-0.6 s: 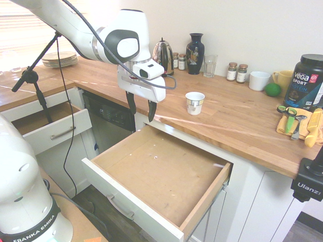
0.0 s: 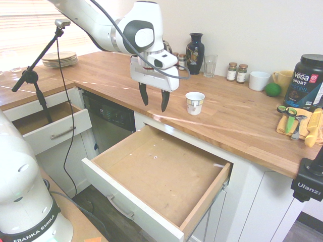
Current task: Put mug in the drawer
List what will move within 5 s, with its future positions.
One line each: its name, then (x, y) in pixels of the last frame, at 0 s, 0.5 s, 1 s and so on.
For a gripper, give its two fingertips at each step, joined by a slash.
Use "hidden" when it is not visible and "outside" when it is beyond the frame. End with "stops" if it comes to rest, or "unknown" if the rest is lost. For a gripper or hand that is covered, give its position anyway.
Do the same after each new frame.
white patterned mug: (195, 103) (195, 103) (195, 103) (195, 103) (195, 103) (195, 103) (195, 103) (196, 103) (194, 98) (184, 91) (172, 104)
gripper: (167, 109)/(151, 103) (189, 94)/(174, 89) (198, 95)/(183, 91) (197, 106)/(183, 101) (197, 108)/(183, 103) (195, 108)/(185, 104) (193, 107)/(188, 105) (191, 106)/(191, 105) (187, 95)/(187, 95) (177, 89)/(177, 89) (167, 100)/(167, 100)

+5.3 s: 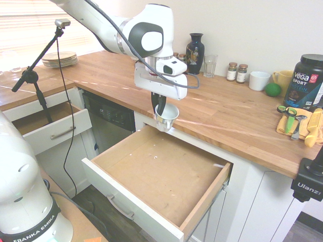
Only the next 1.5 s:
white patterned mug: (166, 117) (164, 152) (163, 172) (163, 172)
gripper: (160, 115)/(160, 115) (157, 148)/(157, 148) (156, 168)/(156, 168) (156, 169)/(156, 169)

